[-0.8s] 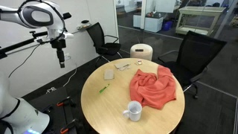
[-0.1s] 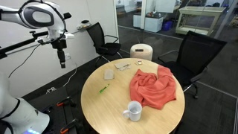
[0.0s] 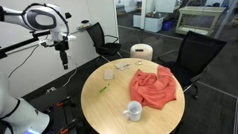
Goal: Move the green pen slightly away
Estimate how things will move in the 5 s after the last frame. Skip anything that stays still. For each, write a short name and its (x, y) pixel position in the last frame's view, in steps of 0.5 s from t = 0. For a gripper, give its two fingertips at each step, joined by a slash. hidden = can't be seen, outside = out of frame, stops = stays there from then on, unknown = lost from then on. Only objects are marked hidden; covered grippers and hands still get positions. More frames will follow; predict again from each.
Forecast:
robot gripper: (66, 69)/(65, 67) (79, 78)/(76, 75) (87, 85)/(85, 81) (89, 85)/(86, 80) (98, 86)/(94, 82) (105, 88)/(101, 84) (107, 90)/(103, 85) (108, 90)/(104, 86) (108, 90)/(105, 87) (107, 89)/(105, 88) (108, 85)/(107, 84)

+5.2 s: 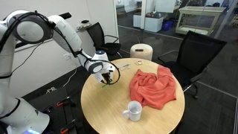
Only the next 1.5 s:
green pen: (107, 84) (115, 79) (119, 79) (121, 81)
robot gripper: (109, 84)/(108, 83) (116, 79)/(115, 78) (120, 79)/(119, 78) (121, 81)/(121, 80)

